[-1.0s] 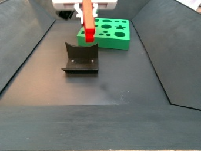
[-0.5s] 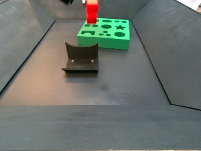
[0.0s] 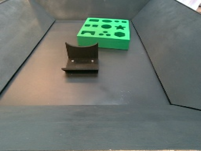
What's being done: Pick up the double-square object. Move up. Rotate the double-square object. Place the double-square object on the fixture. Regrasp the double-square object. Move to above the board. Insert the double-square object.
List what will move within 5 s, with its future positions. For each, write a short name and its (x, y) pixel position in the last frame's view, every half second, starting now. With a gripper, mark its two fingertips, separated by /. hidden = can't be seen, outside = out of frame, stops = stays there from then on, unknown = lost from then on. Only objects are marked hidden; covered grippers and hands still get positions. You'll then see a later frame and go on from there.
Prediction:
gripper: outside outside outside outside outside outside outside outside outside outside outside/(102, 1)

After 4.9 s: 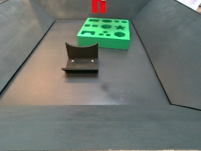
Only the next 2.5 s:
red double-square peg: (99, 2) (97, 6) (95, 10) (93, 14) (92, 20) (91, 25)
gripper: outside (98, 3)/(97, 5) (98, 7)/(97, 9) (98, 12)/(96, 15) (96, 16)/(94, 19) (96, 24)/(95, 27)

